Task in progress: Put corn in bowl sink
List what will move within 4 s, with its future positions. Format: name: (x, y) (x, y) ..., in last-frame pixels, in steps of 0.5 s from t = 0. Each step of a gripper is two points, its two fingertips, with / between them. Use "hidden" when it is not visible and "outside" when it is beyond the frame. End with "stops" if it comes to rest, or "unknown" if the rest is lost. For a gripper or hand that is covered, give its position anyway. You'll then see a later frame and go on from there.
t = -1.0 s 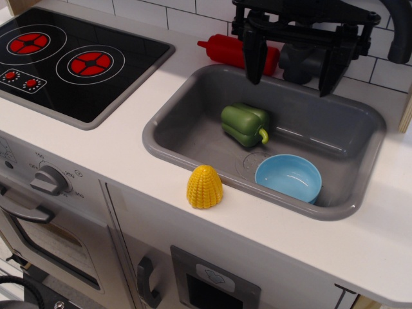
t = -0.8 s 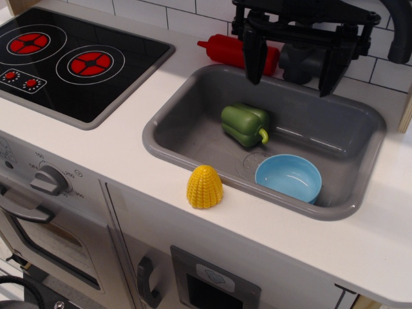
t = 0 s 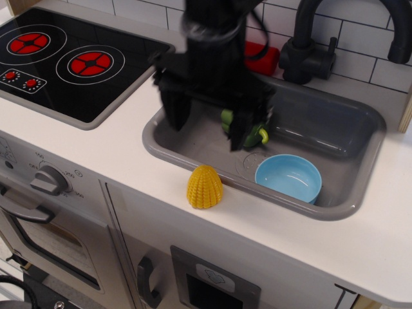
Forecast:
yellow toy corn: (205, 187) (205, 187) (205, 187) (209, 179) (214, 171) (255, 149) (299, 159) (290, 179) (276, 175)
black robot gripper: (178, 129)/(235, 149) (176, 162)/(231, 182) (181, 187)/(234, 206) (187, 182)/(235, 196) (192, 178)/(235, 186) (233, 157)/(278, 160) (279, 168)/(320, 169) (278, 170)/(327, 169) (279, 172)/(332, 169)

